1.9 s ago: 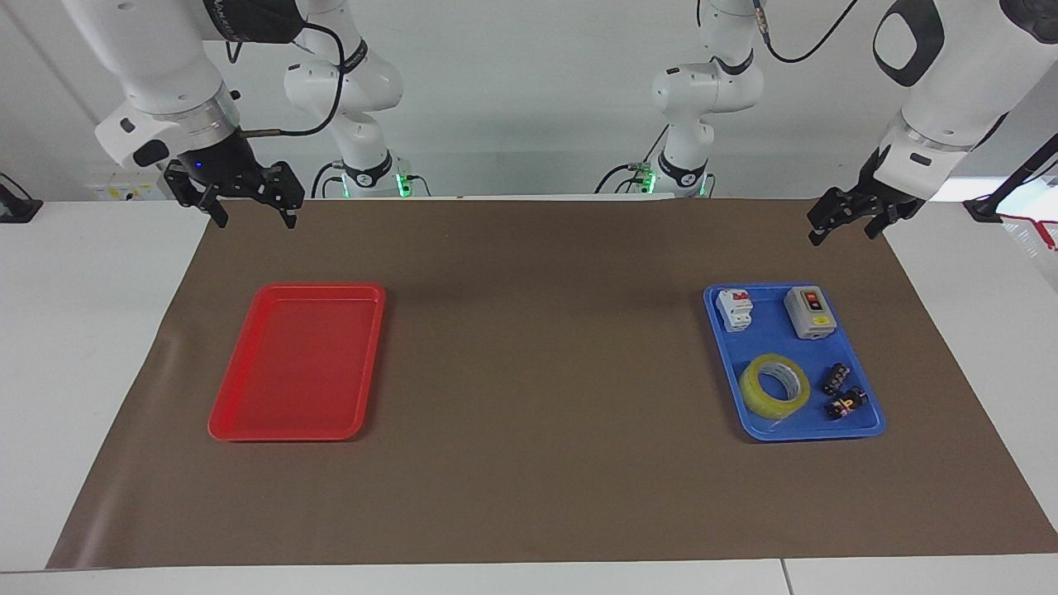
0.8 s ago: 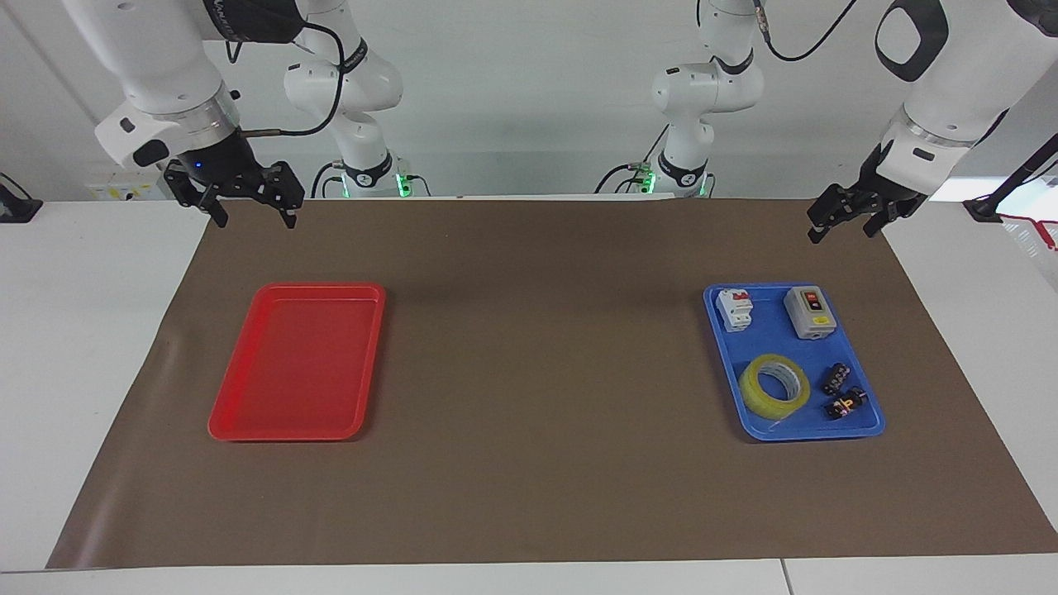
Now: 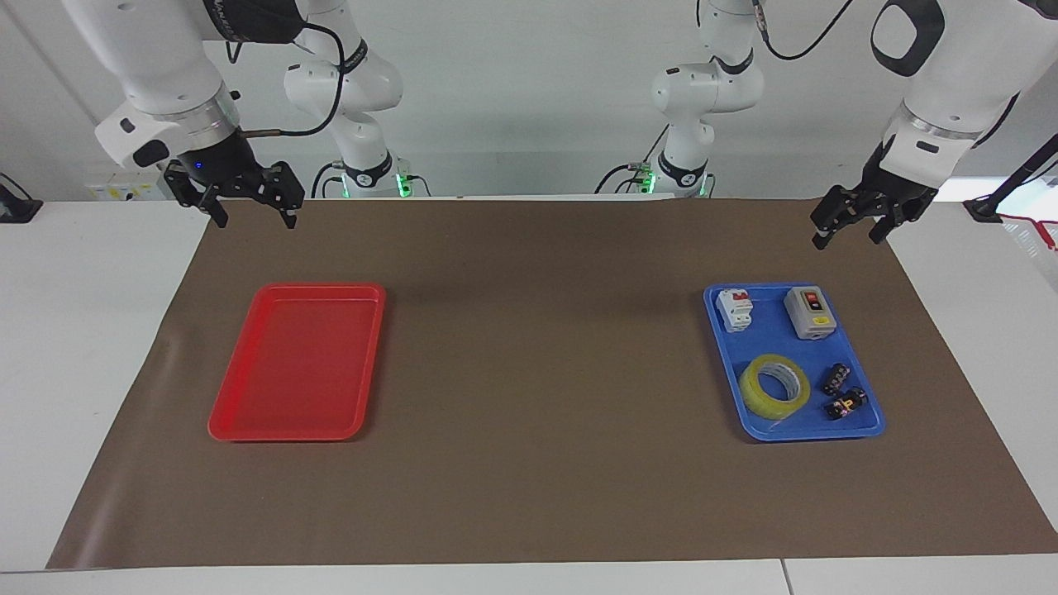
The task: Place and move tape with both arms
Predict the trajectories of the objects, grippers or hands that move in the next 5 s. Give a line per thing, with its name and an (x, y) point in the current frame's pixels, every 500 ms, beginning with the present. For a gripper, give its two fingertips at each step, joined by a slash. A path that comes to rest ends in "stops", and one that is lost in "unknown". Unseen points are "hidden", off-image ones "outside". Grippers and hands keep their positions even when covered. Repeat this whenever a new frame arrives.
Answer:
yellow tape roll: (774, 385) (774, 385) (774, 385) (774, 385) (774, 385) (778, 381) (726, 344) (628, 337) (542, 337) (526, 339) (526, 339)
robot's left gripper: (823, 244)/(876, 238) (805, 299)/(856, 296) (788, 360)/(835, 357) (788, 380)/(833, 377) (780, 380)/(815, 379) (799, 381)/(809, 380) (751, 341)/(761, 340) (613, 322)/(623, 320) (560, 333)/(569, 330) (541, 335)/(553, 333) (539, 337)/(583, 327)

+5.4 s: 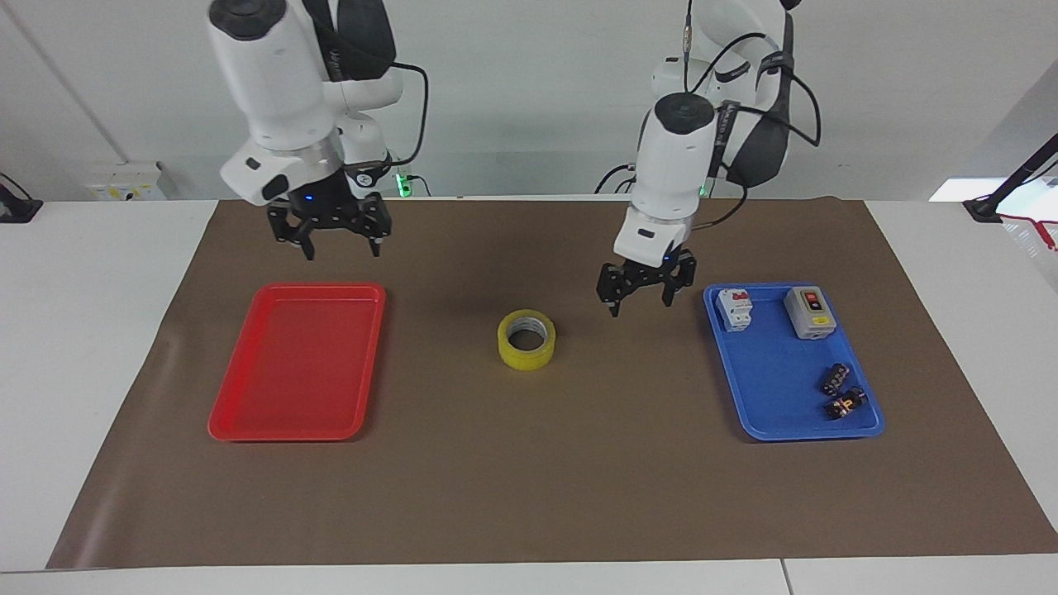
yellow tape roll: (526, 339) (526, 339) (526, 339) (526, 339) (525, 339) (523, 339) (490, 341) (366, 347) (304, 351) stops
robot's left gripper: (614, 314)/(662, 304) (738, 274)/(786, 264) (795, 236)/(847, 232) (790, 232)/(842, 229) (808, 231)/(859, 227) (825, 229)/(877, 225) stops
robot's right gripper: (309, 255)/(370, 252) (450, 310)/(502, 305) (483, 341)/(528, 331) (483, 350)/(525, 338) (486, 354)/(520, 344) (497, 356)/(508, 352) (463, 356)/(474, 354) (316, 361)/(329, 360) (269, 364)/(281, 363) (273, 359)/(285, 358) (275, 356)/(290, 354)

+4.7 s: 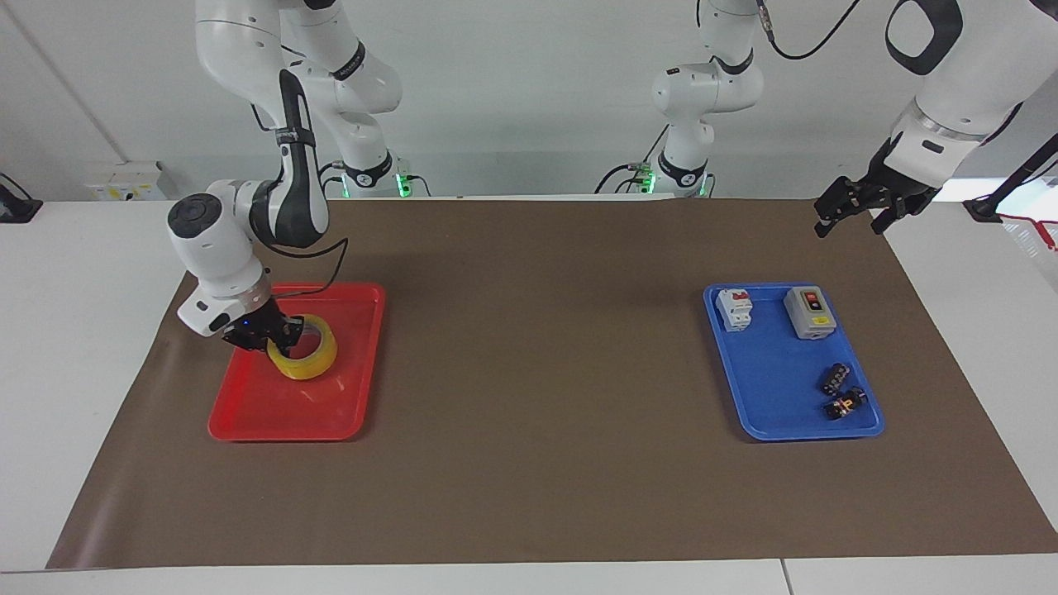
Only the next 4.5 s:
robot's right gripper: (274, 358)/(285, 356) (266, 357)/(295, 354) (230, 341)/(287, 339) (232, 277)/(294, 280) (223, 217)/(287, 220) (220, 209)/(285, 212) stops

